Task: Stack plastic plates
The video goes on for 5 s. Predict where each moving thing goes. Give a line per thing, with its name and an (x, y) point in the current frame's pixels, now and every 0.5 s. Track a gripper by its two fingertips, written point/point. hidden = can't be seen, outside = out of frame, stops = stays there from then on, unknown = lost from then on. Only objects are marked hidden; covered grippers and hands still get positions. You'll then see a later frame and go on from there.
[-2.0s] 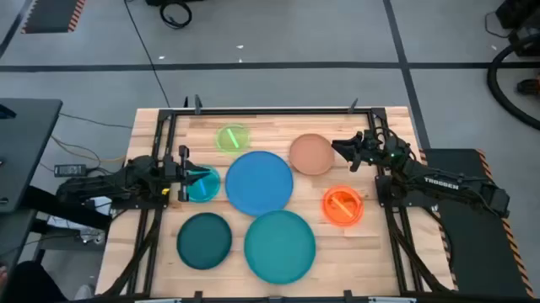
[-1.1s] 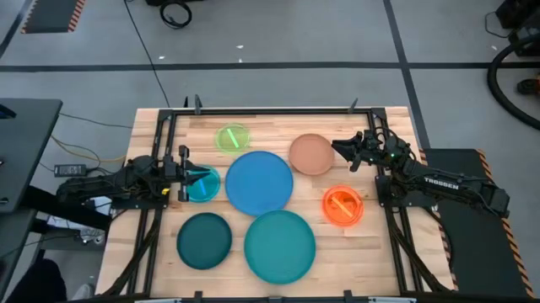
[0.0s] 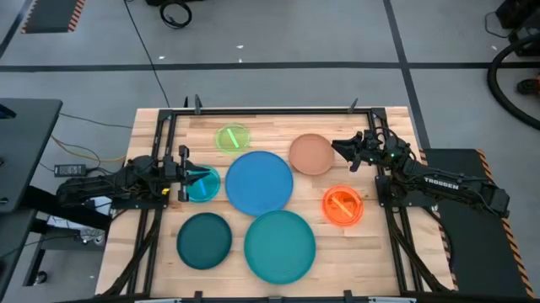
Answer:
robot's left gripper: (210, 170)/(210, 173) (209, 169)/(209, 172) (204, 164)/(203, 167) (203, 161)/(202, 164) (216, 162)/(216, 165) (224, 170)/(224, 176) (232, 188)/(231, 195) (238, 206)/(237, 214) (243, 229)/(241, 238) (247, 248)/(242, 256) (251, 258)/(245, 265)
robot's right gripper: (333, 144)/(333, 141) (333, 144)/(333, 141) (336, 136)/(337, 133) (336, 139)/(336, 136) (329, 141)/(329, 137) (320, 151)/(321, 147) (318, 156)/(319, 151) (306, 162)/(307, 157) (303, 164)/(305, 158) stops

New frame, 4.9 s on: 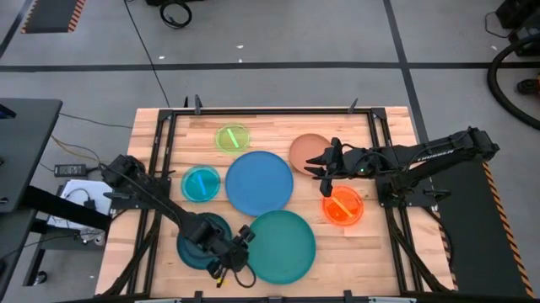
large teal plate: (280, 247) (281, 242) (281, 237) (274, 205) (254, 175) stops
robot's left gripper: (248, 257)/(243, 263) (251, 256)/(246, 260) (251, 254)/(250, 254) (251, 228)/(250, 229) (239, 202)/(238, 203) (241, 198)/(240, 201) (241, 196)/(239, 205) (225, 232)/(224, 241) (222, 248)/(224, 257) (224, 259)/(228, 267) (220, 259)/(222, 264)
robot's right gripper: (304, 167)/(306, 162) (304, 167)/(306, 162) (304, 167)/(306, 162) (304, 167)/(306, 161) (304, 170)/(305, 164) (303, 169)/(305, 163) (303, 169)/(305, 163) (302, 168)/(303, 162) (299, 145)/(302, 139) (298, 139)/(300, 132) (297, 141)/(299, 135)

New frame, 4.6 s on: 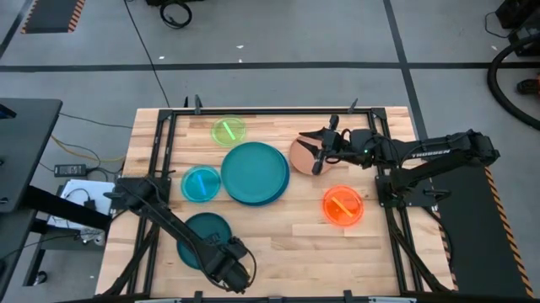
dark teal plate: (204, 241) (206, 234) (208, 226) (217, 211) (234, 189) (245, 174) (252, 166) stops
robot's left gripper: (223, 258)/(227, 266) (220, 260)/(221, 263) (218, 256)/(219, 257) (220, 238)/(221, 239) (238, 208)/(238, 208) (251, 190)/(251, 190) (247, 187)/(247, 187) (246, 189)/(246, 190) (248, 188)/(247, 195) (253, 190)/(252, 197) (248, 193)/(247, 200)
robot's right gripper: (297, 140)/(299, 133) (296, 142)/(298, 136) (296, 143)/(298, 137) (296, 144)/(298, 137) (300, 148)/(302, 142) (313, 159)/(315, 153) (317, 173)/(318, 167) (317, 175)/(318, 169) (314, 180)/(314, 174) (308, 182)/(309, 175) (308, 178)/(309, 171)

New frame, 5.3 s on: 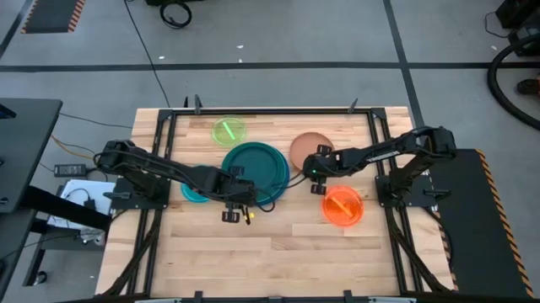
salmon pink plate: (312, 152) (312, 152) (303, 161) (289, 172) (283, 177) (282, 179) (279, 176) (264, 173) (254, 171) (249, 168) (251, 165)
robot's left gripper: (243, 190)/(243, 198) (241, 192)/(241, 200) (255, 189)/(254, 198) (268, 180)/(267, 193) (276, 178)/(271, 191) (273, 183)/(270, 189) (270, 186)/(269, 188) (257, 184)/(256, 187) (244, 178)/(244, 181) (245, 182)/(245, 191) (238, 181)/(239, 193)
robot's right gripper: (311, 174)/(312, 168) (312, 175)/(312, 173) (308, 180)/(308, 179) (297, 195)/(297, 194) (293, 199)/(293, 199) (292, 201)/(292, 200) (291, 200)/(290, 196) (304, 186)/(304, 174) stops

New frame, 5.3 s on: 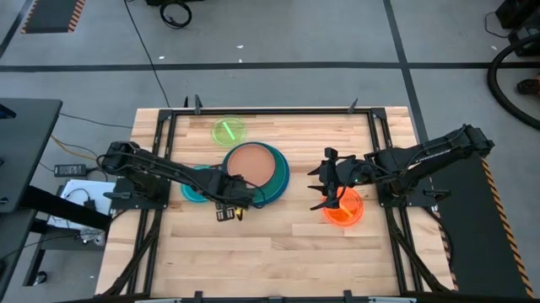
small translucent blue plate: (201, 183) (201, 183) (201, 183) (200, 181) (199, 178) (209, 175) (234, 167) (247, 166) stops
robot's left gripper: (225, 188)/(227, 198) (211, 196)/(214, 206) (207, 193)/(210, 202) (207, 196)/(208, 199) (206, 196)/(206, 196) (207, 190)/(207, 190) (228, 182)/(228, 182) (239, 181)/(239, 181) (242, 179)/(240, 185) (228, 161)/(227, 169) (221, 150)/(220, 157)

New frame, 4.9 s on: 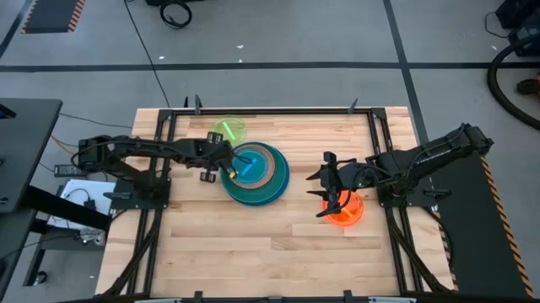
small translucent green plate: (229, 131) (229, 131) (229, 131) (228, 131) (226, 128) (224, 128) (233, 132) (243, 140) (250, 161) stops
robot's left gripper: (220, 153)/(219, 160) (216, 144)/(215, 151) (219, 142)/(218, 148) (219, 141)/(218, 148) (218, 146)/(218, 146) (219, 146)/(219, 146) (221, 141)/(221, 142) (237, 155)/(237, 156) (241, 180)/(241, 180) (237, 181)/(237, 184) (242, 186)/(242, 192)
robot's right gripper: (307, 192)/(306, 180) (306, 191)/(306, 179) (305, 191)/(305, 179) (305, 191)/(305, 179) (305, 191)/(305, 179) (306, 191)/(305, 180) (306, 192)/(305, 180) (306, 193)/(306, 181) (307, 195)/(307, 184) (309, 203)/(309, 192) (317, 214)/(318, 202)

